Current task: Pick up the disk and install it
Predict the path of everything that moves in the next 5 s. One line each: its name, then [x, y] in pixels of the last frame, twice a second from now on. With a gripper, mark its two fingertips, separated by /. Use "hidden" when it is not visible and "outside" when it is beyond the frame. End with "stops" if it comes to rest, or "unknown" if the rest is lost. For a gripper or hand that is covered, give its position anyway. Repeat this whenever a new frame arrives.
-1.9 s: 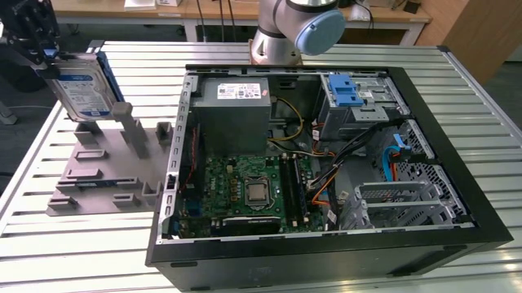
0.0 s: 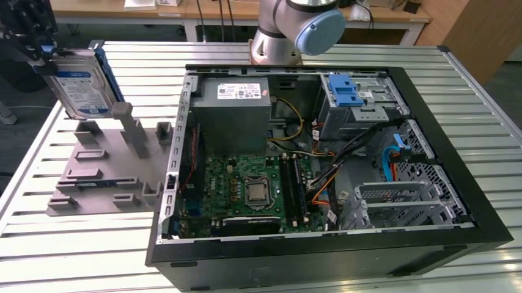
hard disk in blue caddy: [86, 85] [85, 85] [85, 84] [84, 83] [84, 82] [83, 81] [83, 80] [83, 79] stops
gripper: [59, 65]/[53, 75] [59, 64]/[52, 74] [58, 63]/[52, 73] [57, 63]/[51, 72] [57, 62]/[50, 71] [56, 61]/[50, 70] [56, 60]/[49, 69] [55, 59]/[49, 68] stops

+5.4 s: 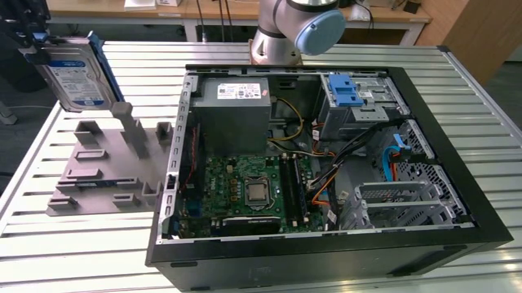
hard disk in blue caddy: [80, 75] [79, 74] [79, 73] [78, 71] [77, 70] [76, 69] [76, 68] [75, 67] [74, 65] stops
gripper: [52, 54]/[46, 64] [51, 53]/[45, 62] [51, 51]/[44, 61] [50, 50]/[43, 59] [49, 48]/[42, 58] [48, 47]/[41, 56] [47, 45]/[40, 55] [46, 44]/[39, 54] [45, 42]/[38, 52] stops

